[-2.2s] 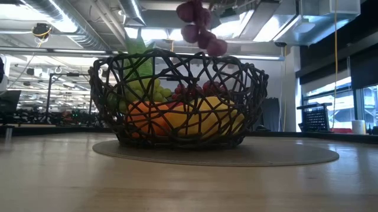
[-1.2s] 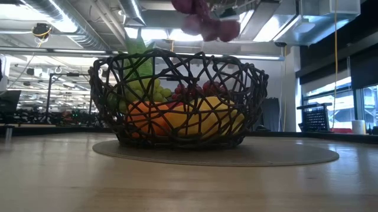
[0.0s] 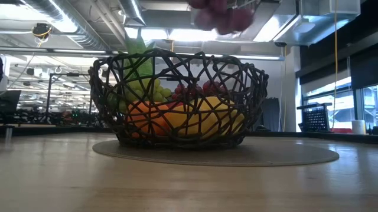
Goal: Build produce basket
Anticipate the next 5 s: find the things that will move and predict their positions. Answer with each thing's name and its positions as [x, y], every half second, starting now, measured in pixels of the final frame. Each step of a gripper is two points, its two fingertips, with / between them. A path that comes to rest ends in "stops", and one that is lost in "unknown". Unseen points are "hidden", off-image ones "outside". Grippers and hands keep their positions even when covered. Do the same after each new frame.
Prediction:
braided string of red onions: [217, 5] [236, 4] [228, 4] [220, 4] [219, 3] [214, 4] [203, 7] [182, 12] [170, 14] [173, 23] [188, 39]
robot's left gripper: outside outside outside outside outside outside outside outside outside outside [209, 9]/[209, 9]

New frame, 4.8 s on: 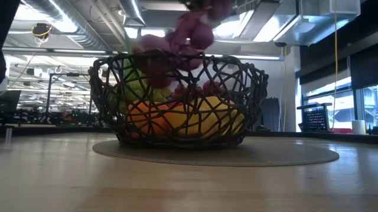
braided string of red onions: [182, 36] [197, 43] [211, 49] [220, 57] [234, 68] [246, 81] [248, 82] stops
robot's left gripper: [203, 7]/[203, 7] [215, 16]/[215, 16] [223, 32]/[223, 32] [225, 44]/[223, 43] [225, 41]/[222, 40] [220, 38]/[218, 36] [194, 2]/outside outside outside stops
robot's right gripper: outside outside outside outside outside outside outside [260, 27]/[250, 34] [249, 65]/[240, 68] [241, 69]/[234, 71] [240, 71]/[236, 73]

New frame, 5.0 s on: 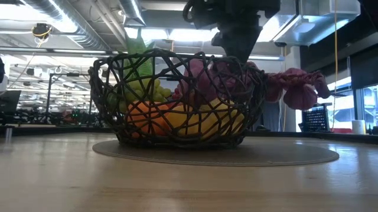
robot's right gripper: [240, 71]/[236, 73] [241, 74]/[237, 76] [240, 84]/[236, 86] [237, 85]/[237, 85] [229, 71]/[229, 71] [236, 58]/[236, 58] [227, 41]/[225, 46] [250, 13]/[250, 20] [275, 57]/[271, 63] [263, 69]/[259, 74] [268, 79]/[264, 82]

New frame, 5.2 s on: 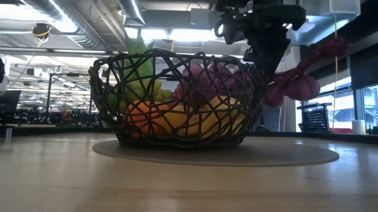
braided string of red onions: [250, 82] [249, 82] [234, 59] [214, 56] [193, 53] [173, 49] [166, 53] [158, 57] [161, 62] [169, 71] [171, 73]
robot's right gripper: [266, 82]/[263, 85] [265, 82]/[264, 82] [252, 54]/[252, 55] [209, 23]/[209, 23] [205, 25]/[206, 25] [202, 46]/[203, 46] [198, 47]/[199, 47] [193, 59]/[194, 59] [191, 66]/[192, 65] [203, 68]/[204, 64] [215, 57]/[215, 54]

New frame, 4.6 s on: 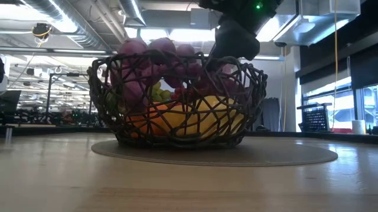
robot's left gripper: outside outside outside outside outside outside [80, 9]/[80, 9] [75, 16]/[75, 16] [82, 14]/[82, 14] [86, 30]/[86, 30] [82, 40]/[82, 40]
robot's right gripper: [206, 71]/[206, 67] [219, 53]/[219, 51] [239, 39]/[238, 38] [278, 11]/[278, 11] outside outside outside [317, 3]/[317, 3] [318, 1]/[318, 1] [310, 12]/[310, 12] [310, 40]/[310, 40]

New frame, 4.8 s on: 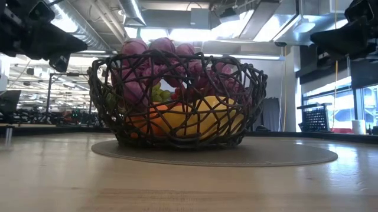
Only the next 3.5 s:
robot's left gripper: [86, 44]/[86, 44] [79, 39]/[79, 39] stops
robot's right gripper: [310, 38]/[310, 38] [314, 44]/[314, 44] stops

